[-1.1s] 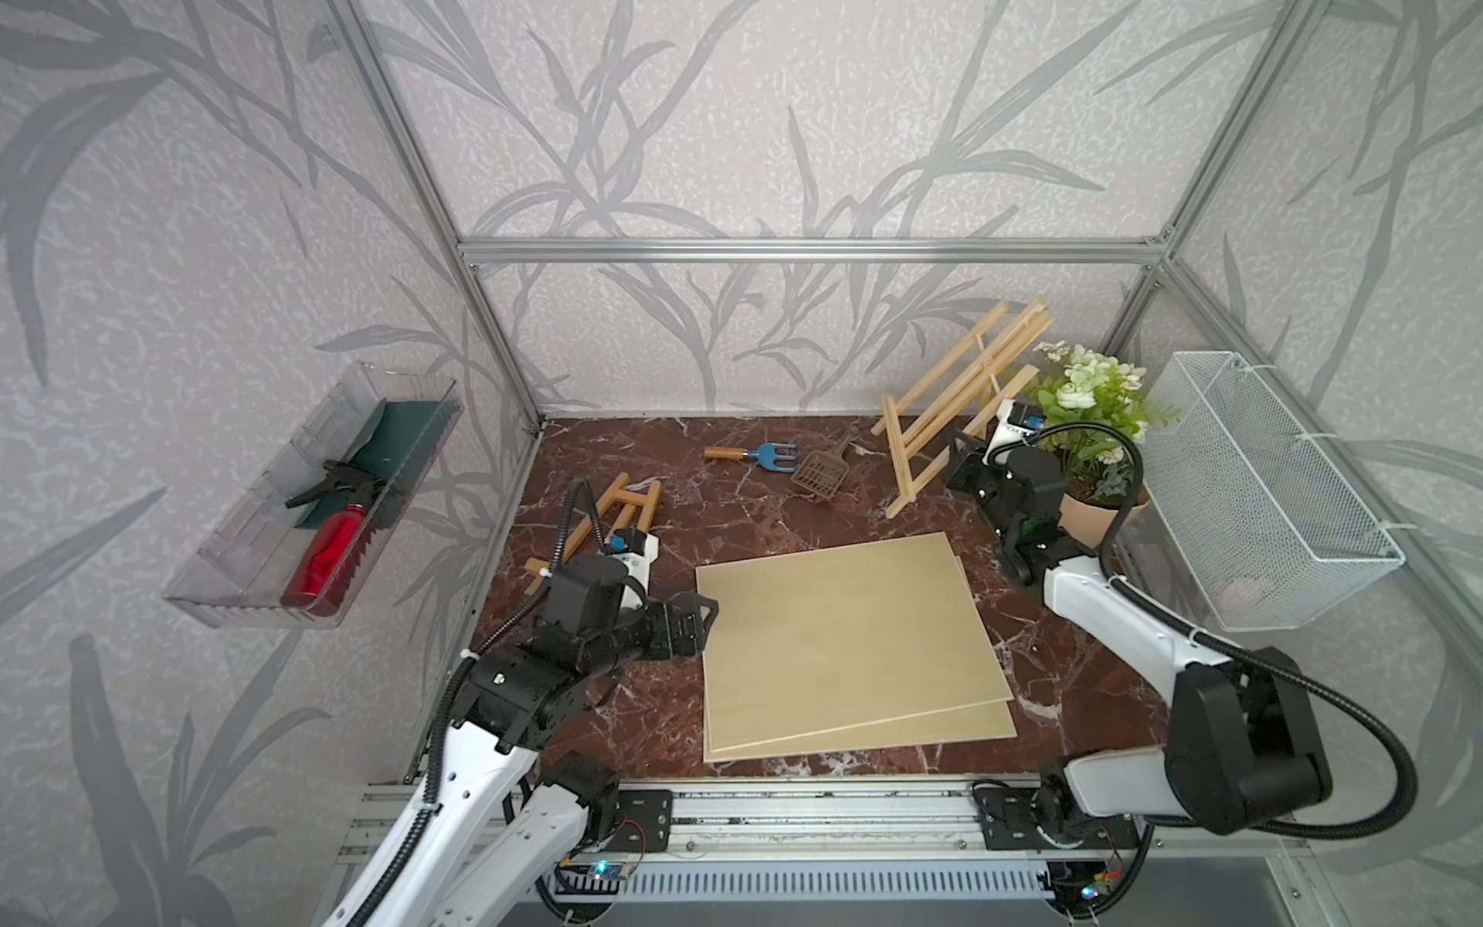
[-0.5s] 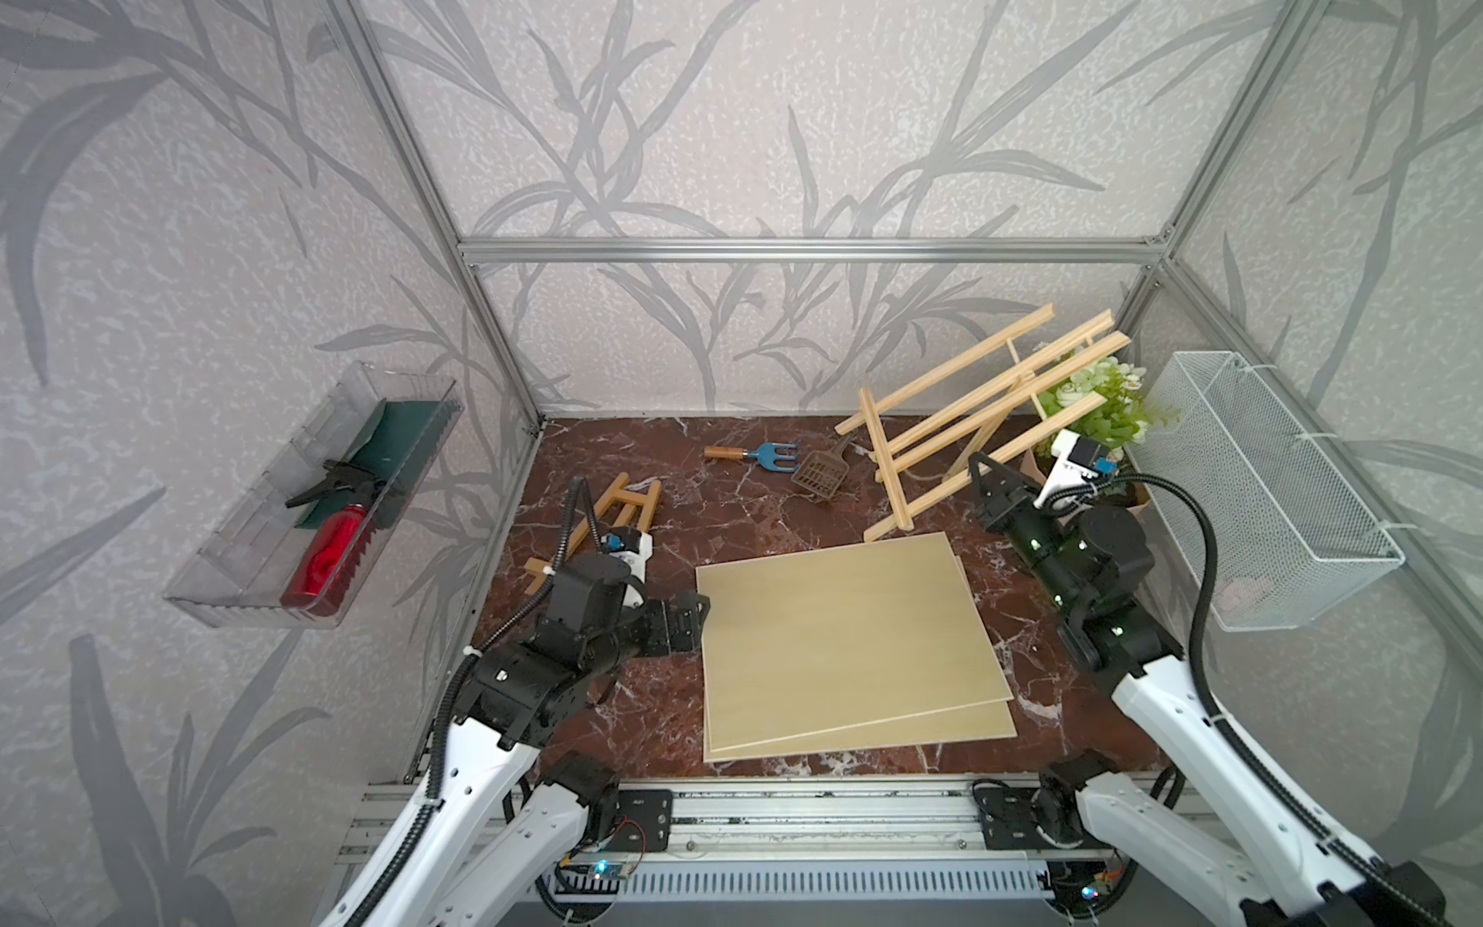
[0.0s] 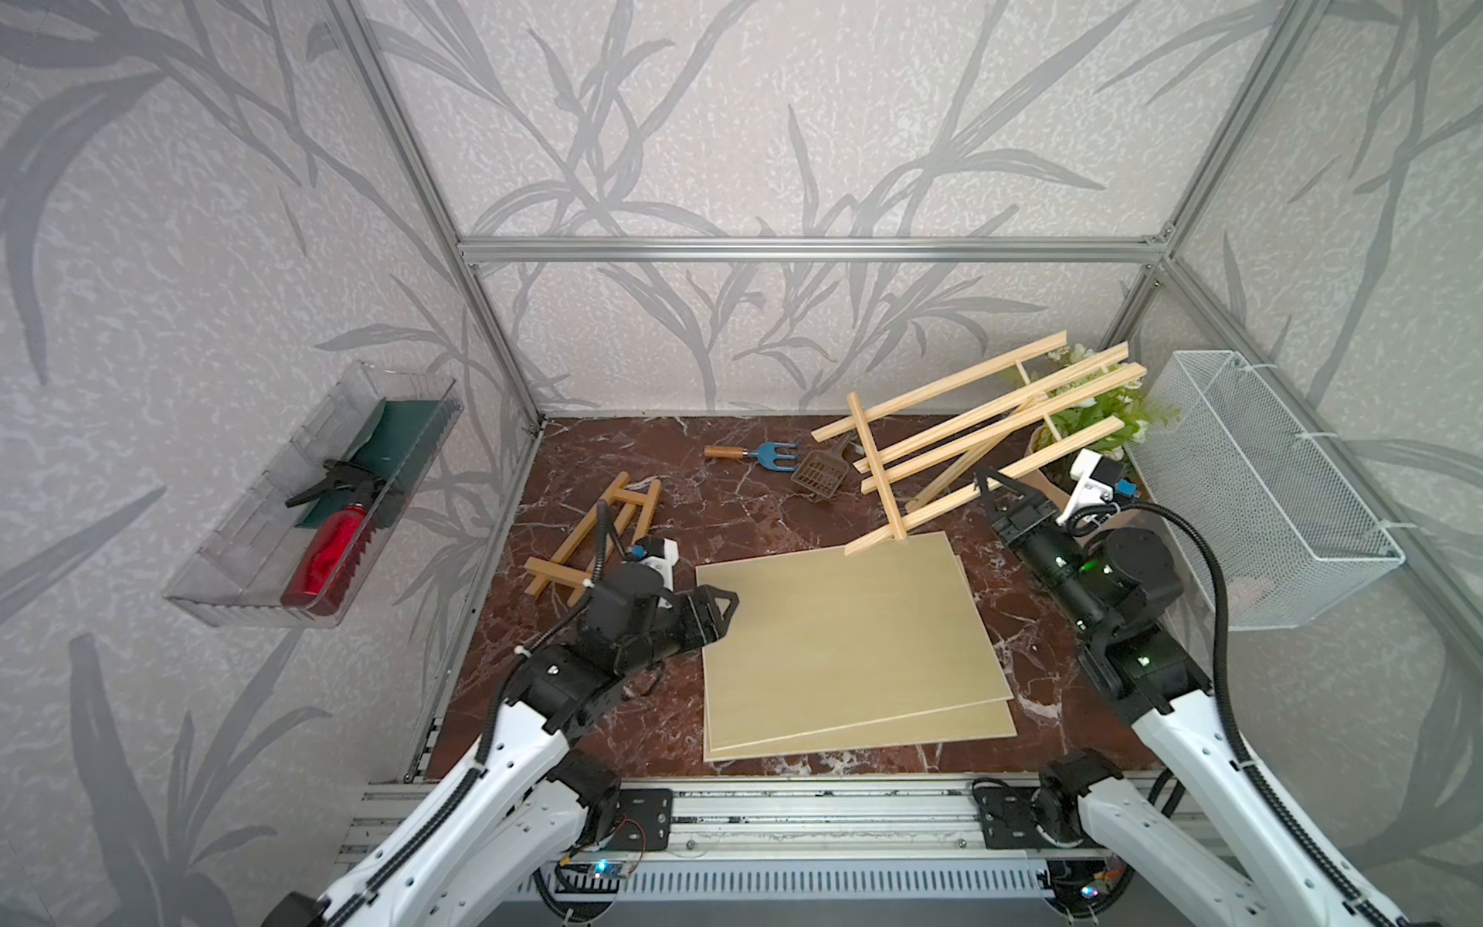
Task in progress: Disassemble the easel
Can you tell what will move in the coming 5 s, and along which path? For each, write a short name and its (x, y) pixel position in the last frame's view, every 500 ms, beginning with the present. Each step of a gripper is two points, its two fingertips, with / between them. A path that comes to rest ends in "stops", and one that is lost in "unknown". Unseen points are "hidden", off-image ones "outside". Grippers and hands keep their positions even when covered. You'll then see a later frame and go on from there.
large wooden easel: (973, 436) (955, 443) (952, 440) (957, 438) (954, 457) (931, 464) (922, 462) (917, 463) (921, 470) (931, 480) (906, 461)
robot's left gripper: (704, 611)/(736, 599) (817, 546)/(821, 540) (884, 513)/(885, 512) (897, 514)/(897, 512) (876, 503)/(876, 502) (844, 516)/(844, 514) (798, 516)/(797, 507) (773, 547)/(772, 537) (767, 560)/(769, 551) (749, 576)/(755, 567) (746, 582)/(752, 572)
robot's right gripper: (980, 471)/(982, 474) (973, 471)/(973, 476) (972, 468)/(971, 473) (978, 465)/(977, 471) (979, 482)/(978, 487) (947, 489)/(948, 493) (951, 464)/(952, 470) (931, 461)/(934, 467) (941, 457)/(944, 462) (947, 482)/(951, 488) (932, 462)/(936, 467)

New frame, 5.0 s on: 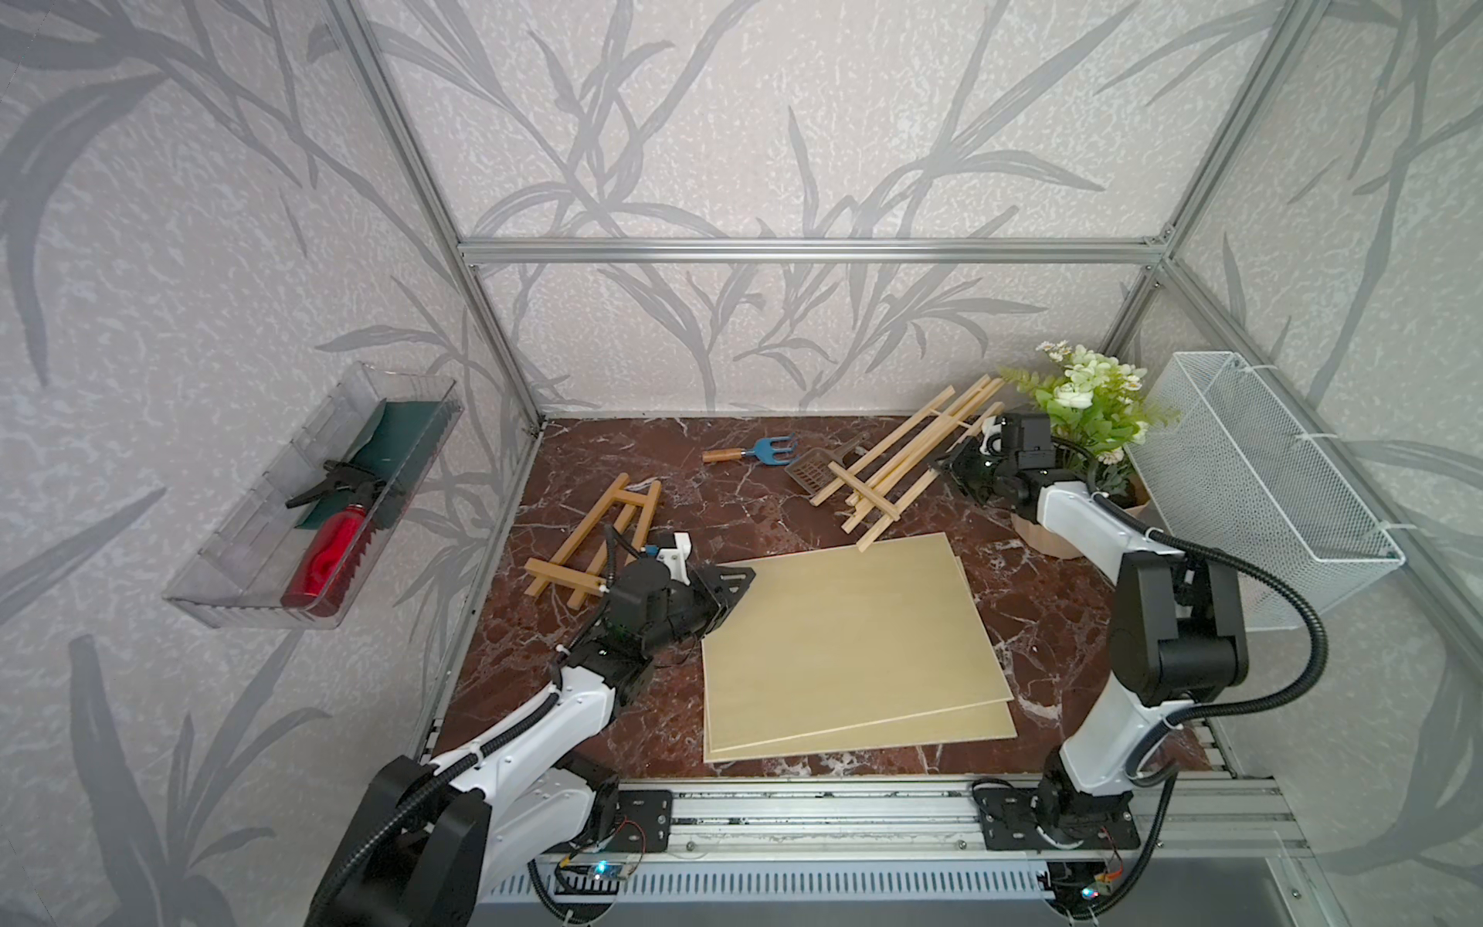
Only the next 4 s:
large wooden easel: (906, 461) (904, 480) (883, 491) stops
robot's left gripper: (746, 582)/(752, 572) (743, 579)/(749, 570) (742, 578)/(749, 569) (729, 584)/(749, 563) (687, 536)/(730, 511) (598, 507)/(669, 494) (541, 549)/(603, 528) (549, 560)/(609, 541) (554, 551)/(612, 533)
robot's right gripper: (932, 462)/(936, 467) (937, 484)/(945, 492) (938, 480)/(962, 499) (925, 471)/(961, 490) (945, 507)/(1001, 516) (952, 530)/(1015, 528) (940, 559)/(998, 543) (951, 549)/(1011, 537) (955, 545)/(1013, 535)

